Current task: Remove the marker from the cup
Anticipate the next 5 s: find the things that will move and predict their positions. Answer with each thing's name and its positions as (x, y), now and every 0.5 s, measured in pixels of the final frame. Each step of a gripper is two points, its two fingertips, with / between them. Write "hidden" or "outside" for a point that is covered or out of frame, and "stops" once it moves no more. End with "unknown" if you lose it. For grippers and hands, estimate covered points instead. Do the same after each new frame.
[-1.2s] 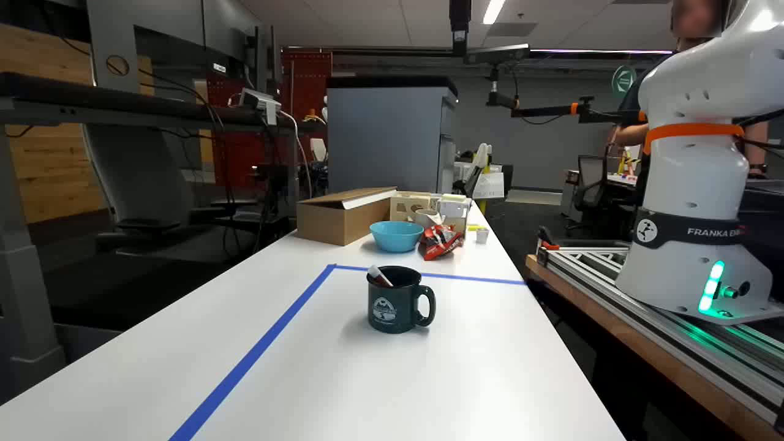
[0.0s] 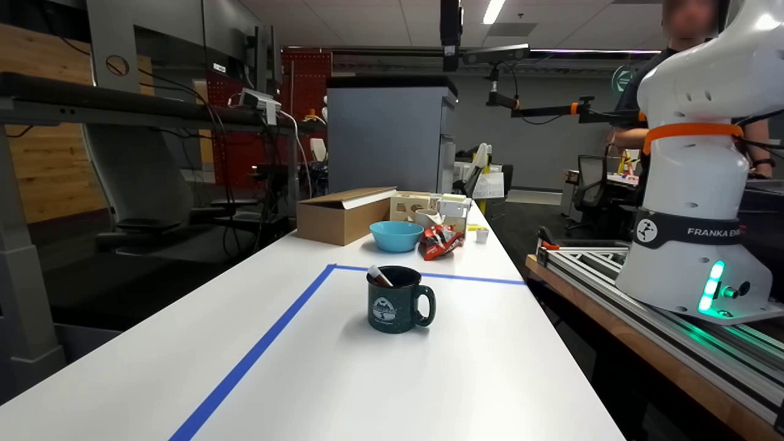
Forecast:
gripper: (452, 69)/(449, 72) (426, 114)/(416, 121) (416, 145)/(400, 156) (410, 166)/(396, 178) (408, 200)/(398, 214) (419, 229)/(413, 247) (415, 241)/(409, 259) (400, 242)/(396, 260) (391, 247)/(390, 266) (386, 254)/(388, 275) (379, 266)/(379, 277)

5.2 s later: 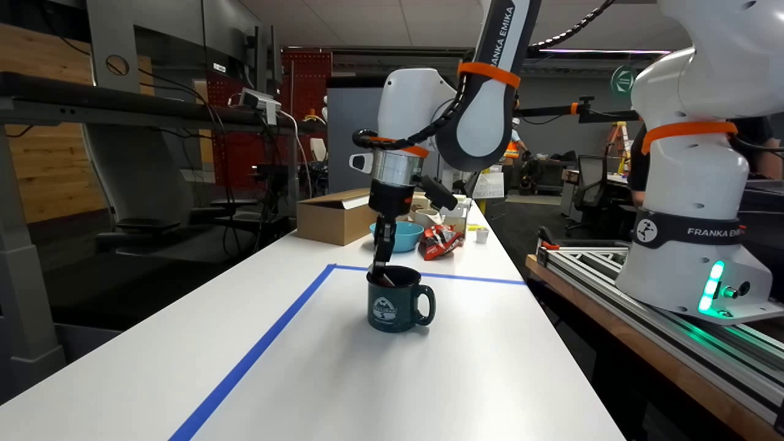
red-capped marker: (391, 288) (392, 288) (390, 272) (378, 233) (344, 224) (319, 260) (314, 296) (317, 310) (316, 317) stops
gripper: (377, 270)/(377, 275) (376, 273)/(377, 278) (373, 258)/(373, 263) (363, 210)/(361, 214) (327, 191)/(321, 195) (299, 234)/(294, 240) (295, 275)/(291, 281) (298, 294)/(295, 299) (300, 286)/(291, 299) (298, 239)/(273, 262) (331, 186)/(299, 207)

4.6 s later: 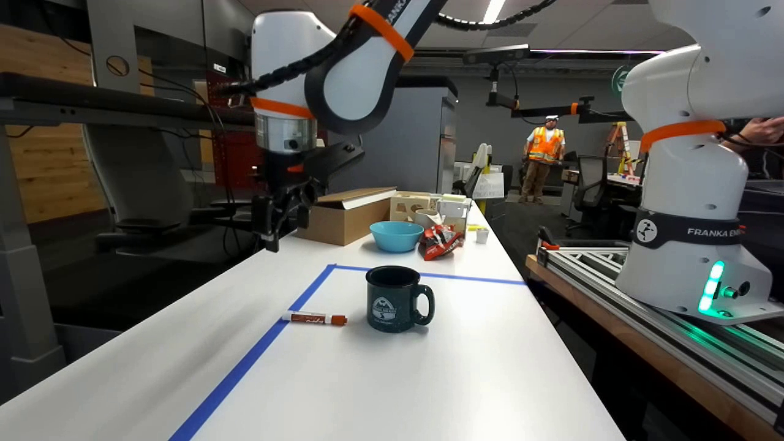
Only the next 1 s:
gripper: (301, 228)/(275, 250) (338, 177)/(305, 197) (371, 153)/(333, 167)

